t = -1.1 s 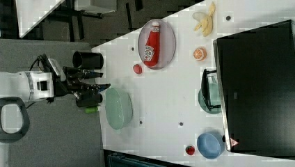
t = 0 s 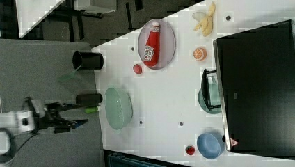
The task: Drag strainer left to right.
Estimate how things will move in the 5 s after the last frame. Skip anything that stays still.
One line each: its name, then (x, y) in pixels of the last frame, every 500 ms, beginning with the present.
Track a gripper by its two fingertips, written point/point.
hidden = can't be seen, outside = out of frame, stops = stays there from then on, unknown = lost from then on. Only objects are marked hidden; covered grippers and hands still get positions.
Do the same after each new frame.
green oval strainer: (118, 108) (118, 108) (119, 109) (120, 109) (124, 108) (129, 106) (136, 104) (146, 100) (156, 96) (165, 95) (170, 95)
black robot gripper: (85, 106)/(88, 120) (97, 106)/(100, 121) (110, 105)/(112, 121) (123, 103)/(126, 120) (131, 101)/(134, 118) (134, 98)/(137, 116) (140, 96)/(143, 116) (152, 91)/(155, 113) (164, 87)/(166, 109) (174, 85)/(177, 108) (180, 84)/(182, 108)

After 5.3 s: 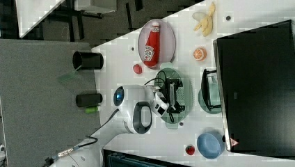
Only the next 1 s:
black robot gripper: (183, 83)/(185, 108) (152, 88)/(156, 110) (103, 102)/(112, 124)

